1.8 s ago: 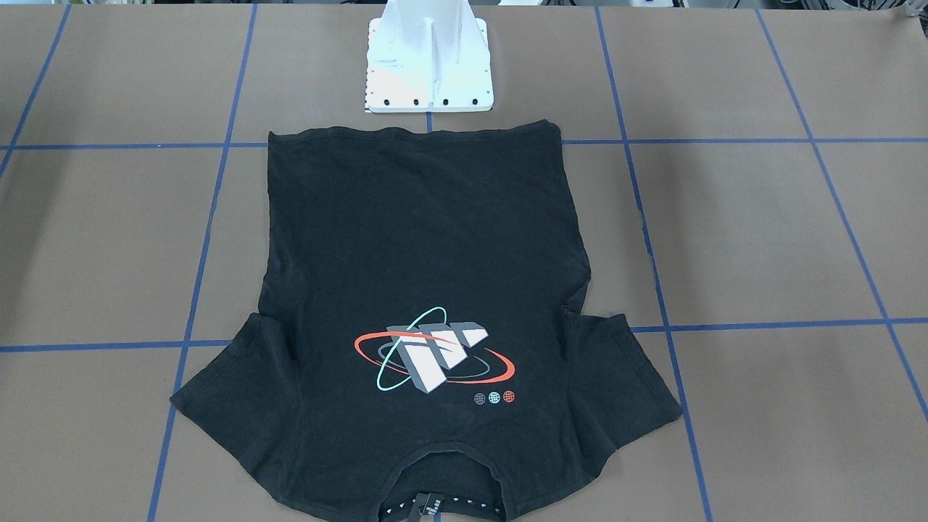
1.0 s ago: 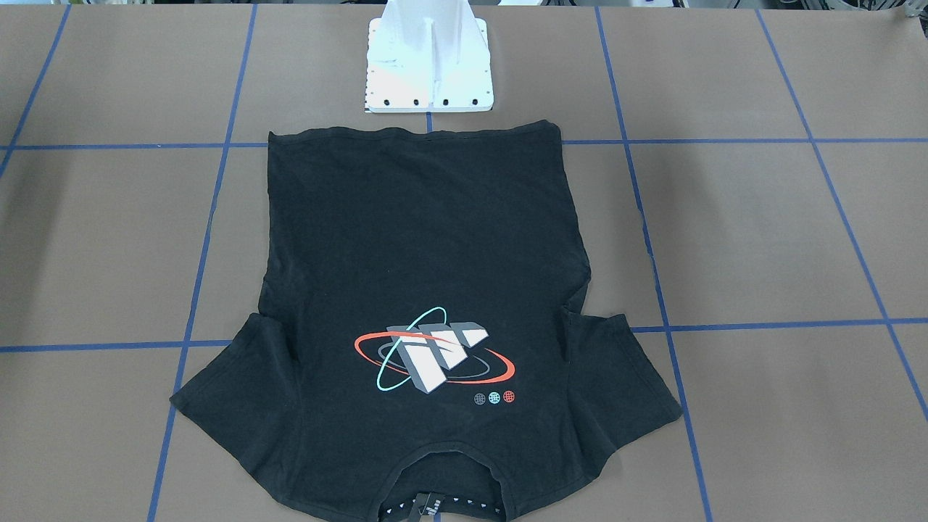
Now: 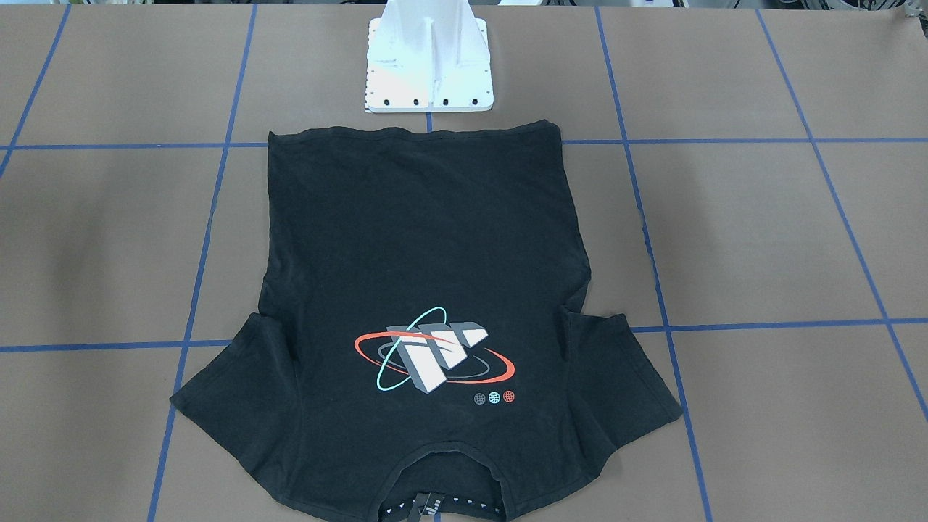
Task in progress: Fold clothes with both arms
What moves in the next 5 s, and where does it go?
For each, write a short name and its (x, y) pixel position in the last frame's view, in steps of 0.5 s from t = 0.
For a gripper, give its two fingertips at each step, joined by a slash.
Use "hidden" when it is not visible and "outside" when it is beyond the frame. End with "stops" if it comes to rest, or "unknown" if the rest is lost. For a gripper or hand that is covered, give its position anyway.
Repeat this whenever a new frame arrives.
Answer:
robot's left gripper: outside outside/(890, 308) (905, 345)/(848, 329) stops
robot's right gripper: outside (71, 348)/(4, 374) (156, 377)/(94, 404) (190, 386)/(137, 410) (197, 385)/(155, 402) (195, 386)/(162, 400) (198, 398)/(171, 409) stops

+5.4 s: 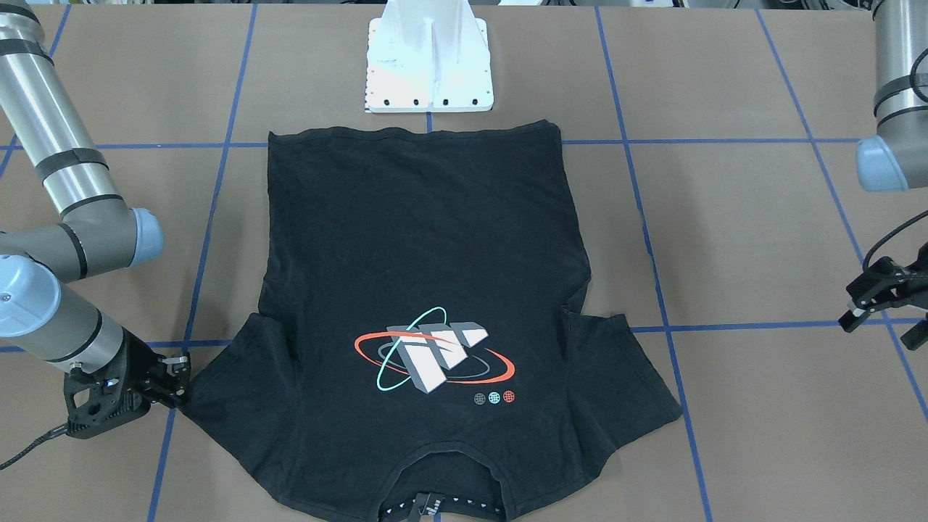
robot's left gripper: (902, 346)/(844, 329) (902, 345)/(844, 328) (902, 346)/(844, 329) (903, 346)/(844, 329) (903, 345)/(845, 328) (903, 345)/(845, 328) (902, 346)/(845, 329) (861, 350)/(807, 335) (756, 368)/(706, 356) (715, 406)/(665, 399) (701, 410)/(653, 405)
robot's right gripper: (188, 397)/(173, 403) (180, 401)/(179, 401) (196, 392)/(195, 392) (297, 380)/(296, 380) (348, 413)/(348, 413) (361, 430)/(360, 430) (379, 427)/(352, 433) (392, 411)/(331, 425) (358, 401)/(298, 415) stops

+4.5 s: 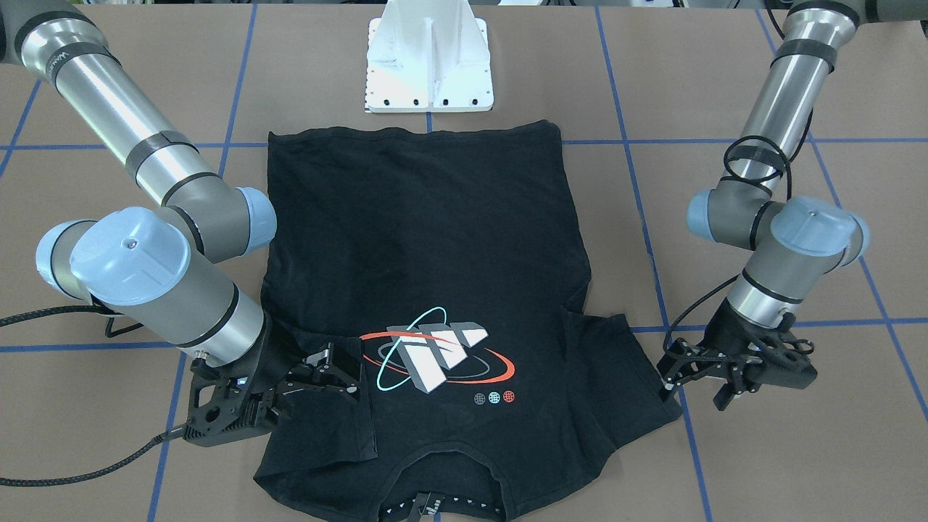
robot's left gripper: (715, 407)/(664, 399) (700, 411)/(652, 405) (697, 415)/(654, 411) (690, 416)/(653, 412) (683, 413)/(650, 410) (681, 413)/(651, 410) (680, 414)/(653, 411) (677, 415)/(655, 413) (667, 417)/(666, 417) (649, 408)/(648, 408) (553, 345)/(552, 345)

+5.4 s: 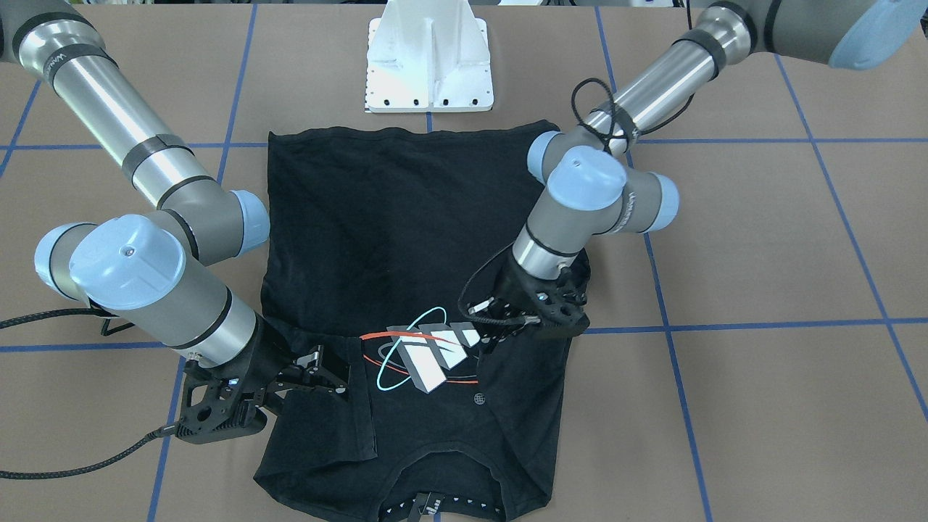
robot's left gripper: (486, 348)/(486, 348) (497, 396)/(496, 396) (476, 391)/(476, 391) (450, 369)/(449, 369) (465, 359)/(432, 358) (506, 327)/(459, 322) (590, 247)/(549, 239) (634, 181)/(596, 172) (586, 147)/(549, 140) (565, 128)/(530, 122) (565, 132)/(530, 127)
robot's right gripper: (344, 398)/(286, 409) (343, 398)/(285, 409) (339, 396)/(281, 407) (335, 394)/(279, 404) (335, 392)/(279, 403) (337, 373)/(283, 385) (289, 299)/(243, 309) (245, 224)/(204, 232) (256, 193)/(217, 202) (261, 189)/(222, 198) (263, 188)/(224, 198)

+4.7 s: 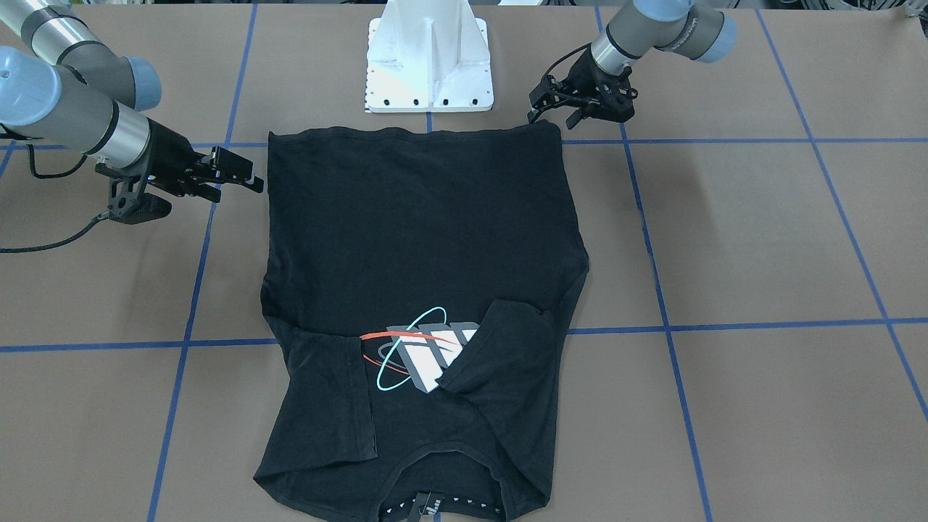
robot's left gripper: (565, 129)/(530, 123) (564, 133)/(531, 129) (548, 131)/(536, 129) stops
robot's right gripper: (262, 188)/(223, 198) (263, 188)/(224, 198) (261, 188)/(222, 198) (270, 181)/(231, 191) (303, 145)/(265, 155) (299, 133)/(260, 141) (297, 134)/(259, 141) (293, 135)/(268, 140) (289, 134)/(269, 138) stops

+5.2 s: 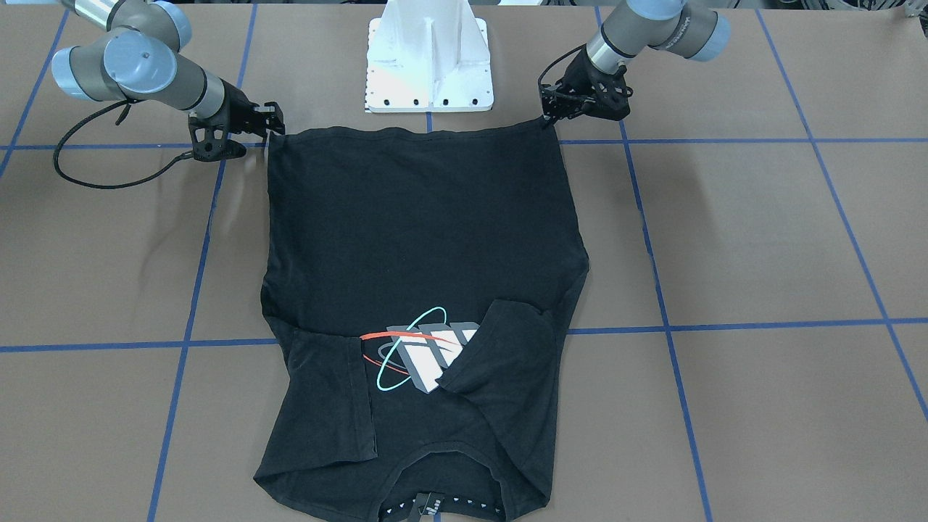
black printed T-shirt: (418, 318) (418, 318) (418, 318) (418, 292) (418, 256) (418, 227) (417, 229) (417, 249) (416, 270) (416, 283) (416, 293)
robot's left gripper: (542, 128)/(541, 128) (543, 128)/(541, 128) (543, 128)/(541, 128) (544, 121)/(542, 120) (564, 76)/(562, 75) (550, 29)/(548, 28) (550, 19)/(549, 18) (556, 78)/(555, 77) (597, 145)/(595, 144) (607, 226)/(605, 225) (598, 282)/(597, 282)
robot's right gripper: (284, 131)/(266, 134) (278, 133)/(273, 134) (273, 137)/(272, 137) (278, 122)/(277, 122) (251, 67)/(250, 67) (244, 32)/(243, 33) (258, 61)/(257, 62) (249, 111)/(248, 112) (212, 171)/(211, 171) (206, 229)/(206, 230) (212, 291)/(212, 291)

